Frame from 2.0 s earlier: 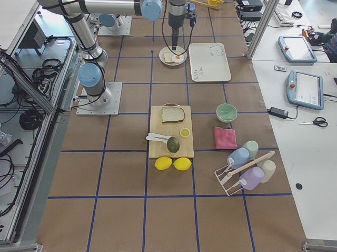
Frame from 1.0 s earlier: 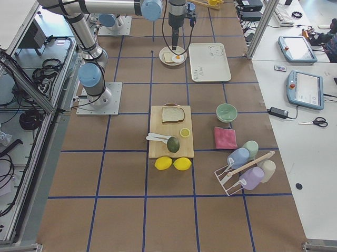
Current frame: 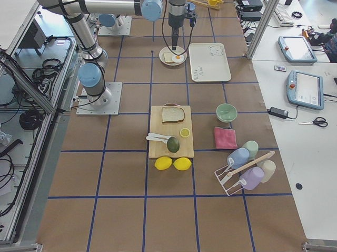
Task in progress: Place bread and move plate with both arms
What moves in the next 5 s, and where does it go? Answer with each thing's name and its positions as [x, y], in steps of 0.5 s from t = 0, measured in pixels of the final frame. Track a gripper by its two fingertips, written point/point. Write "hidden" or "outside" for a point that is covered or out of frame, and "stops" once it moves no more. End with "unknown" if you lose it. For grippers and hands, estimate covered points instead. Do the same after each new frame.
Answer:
robot's right gripper: [175, 40]/[174, 50] [175, 40]/[174, 50] [175, 40]/[174, 50] [176, 42]/[175, 52] [182, 57]/[178, 67] [187, 82]/[183, 90] [186, 96]/[182, 103] [185, 105]/[181, 112] [183, 108]/[180, 114] [182, 109]/[179, 114] [181, 111]/[180, 112]

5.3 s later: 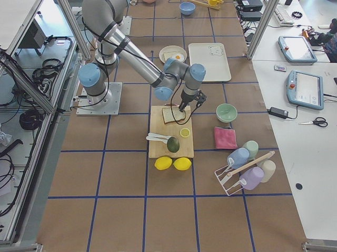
large bread slice with brown crust: [174, 114] [175, 113] [177, 94] [180, 74] [180, 59] [177, 53] [175, 50] [175, 52] [174, 54] stops
robot's right gripper: [181, 110]/[181, 111] [183, 106]/[182, 107] [184, 96]/[184, 97] [190, 71]/[189, 72] [188, 50]/[187, 50] [184, 44]/[183, 44] [181, 44]/[180, 44] [180, 47]/[180, 47] [181, 48]/[181, 49] [185, 44]/[178, 47] [188, 40]/[180, 46]

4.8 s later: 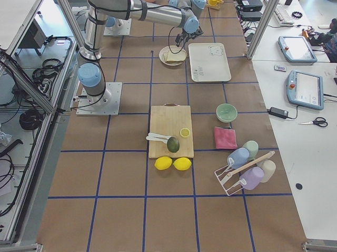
robot's left gripper: outside outside outside [181, 8]/[183, 12] [176, 26]/[178, 31] [173, 34]/[174, 40] [171, 39]/[173, 45] [170, 44]/[171, 48] [170, 46]/[171, 48] [171, 47]/[171, 48] [175, 45]/[175, 45]
robot's right gripper: [186, 42]/[178, 46] [192, 37]/[186, 45] [192, 38]/[190, 48] [189, 38]/[189, 48] [187, 36]/[187, 47] [186, 36]/[186, 47] [181, 35]/[181, 46] stops

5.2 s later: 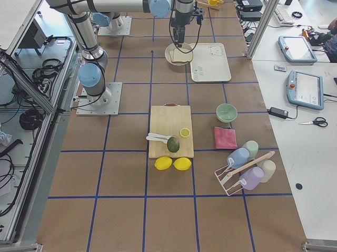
large bread slice with brown crust: [182, 55] [196, 53] [209, 50] [214, 54] [215, 58] stops
round cream plate: [179, 54] [193, 51] [207, 48] [211, 52] [212, 57] stops
bread slice topped with fried egg: [179, 56] [192, 54] [205, 51] [210, 55] [211, 59] stops
robot's left gripper: [176, 44]/[176, 44] [186, 37]/[186, 37] [201, 37]/[201, 37] [207, 45]/[208, 45] [207, 48]/[207, 49] [207, 43]/[209, 45] [203, 17]/[206, 22] outside outside stops

